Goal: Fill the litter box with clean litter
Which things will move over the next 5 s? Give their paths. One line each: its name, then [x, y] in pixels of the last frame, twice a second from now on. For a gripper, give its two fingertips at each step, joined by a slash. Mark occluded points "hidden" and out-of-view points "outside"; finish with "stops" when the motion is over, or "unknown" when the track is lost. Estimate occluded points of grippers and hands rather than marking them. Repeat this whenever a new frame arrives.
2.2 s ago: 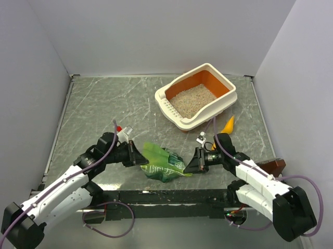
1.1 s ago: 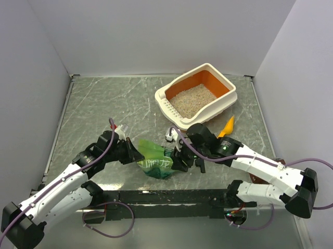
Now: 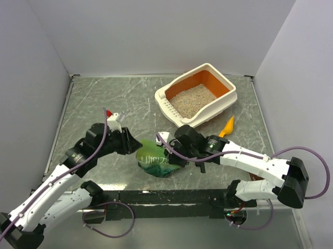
green litter bag: [159, 159] [165, 163] [166, 165] [168, 168] [166, 167] [161, 162] [155, 157] [152, 153] [151, 154] [152, 156] [153, 157]
robot's left gripper: [137, 144]/[142, 145] [149, 145]/[152, 153] [158, 150]/[159, 162] [163, 159]/[163, 168] [161, 159]/[161, 159] [152, 151]/[152, 151] [150, 149]/[150, 149] [145, 143]/[145, 143] [146, 147]/[146, 147] [150, 151]/[150, 151] [152, 151]/[153, 154]
robot's right gripper: [169, 163]/[169, 163] [173, 166]/[173, 166] [174, 169]/[174, 169] [176, 168]/[176, 168] [177, 161]/[177, 161] [168, 148]/[168, 148] [183, 125]/[188, 122] [194, 151]/[202, 149] [192, 159]/[200, 158] [196, 163]/[202, 161] [202, 161]/[202, 161]

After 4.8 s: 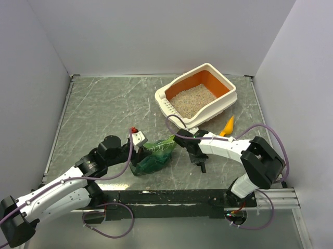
black bag clip: [201, 163] [201, 160] [190, 131] [173, 133] [160, 134] [155, 134] [154, 137] [155, 137] [155, 137] [155, 136] [156, 130]
robot's left gripper: [151, 152]/[151, 152] [152, 148]/[155, 156] [149, 130]/[155, 139] [149, 119]/[154, 127] [151, 125]/[151, 132] [150, 126]/[149, 132] [149, 130]/[149, 130] [149, 131]/[149, 131] [150, 131]/[150, 131] [151, 130]/[151, 130] [148, 124]/[150, 134]
robot's right gripper: [200, 162]/[201, 162] [203, 158]/[203, 158] [193, 132]/[193, 132] [172, 133]/[172, 133] [164, 131]/[164, 131] [158, 134]/[158, 134] [158, 135]/[158, 134] [167, 134]/[169, 125] [164, 139]/[164, 128] [159, 140]/[159, 132] [161, 131]/[161, 131]

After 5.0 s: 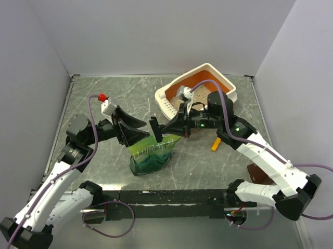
green litter bag: [151, 155] [152, 155] [152, 155] [151, 156] [151, 157] [151, 156] [151, 157] [150, 159] [148, 160] [145, 161] [145, 161]
black bag clip: [157, 130] [174, 126] [175, 129] [171, 134] [166, 138] [163, 137] [165, 139] [167, 142] [165, 148] [162, 150] [161, 149]
robot's left gripper: [146, 123]/[149, 133] [146, 135]/[151, 143] [152, 143]/[157, 152] [152, 149]/[152, 149] [151, 149]/[151, 149] [150, 150]/[150, 150] [150, 150]/[150, 150] [149, 151]/[149, 151] [148, 152]/[148, 152] [144, 152]/[144, 152] [144, 152]/[144, 152]
robot's right gripper: [163, 129]/[163, 129] [180, 126]/[180, 126] [180, 130]/[180, 130] [177, 132]/[177, 131] [171, 138]/[171, 137] [168, 136]/[168, 135] [171, 137]/[171, 136] [171, 141]/[171, 140] [169, 147]/[169, 146] [165, 149]/[165, 149] [166, 160]/[163, 142]

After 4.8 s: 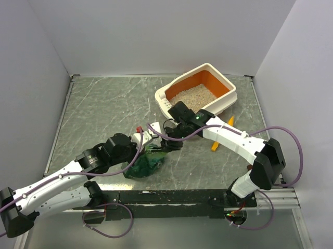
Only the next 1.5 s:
robot's left gripper: [144, 152]/[144, 152] [145, 151]/[145, 151] [139, 130]/[153, 144] [133, 108]/[153, 117]
robot's right gripper: [165, 152]/[164, 147] [166, 154]/[165, 134] [168, 118]/[181, 105] [180, 105]/[199, 101]

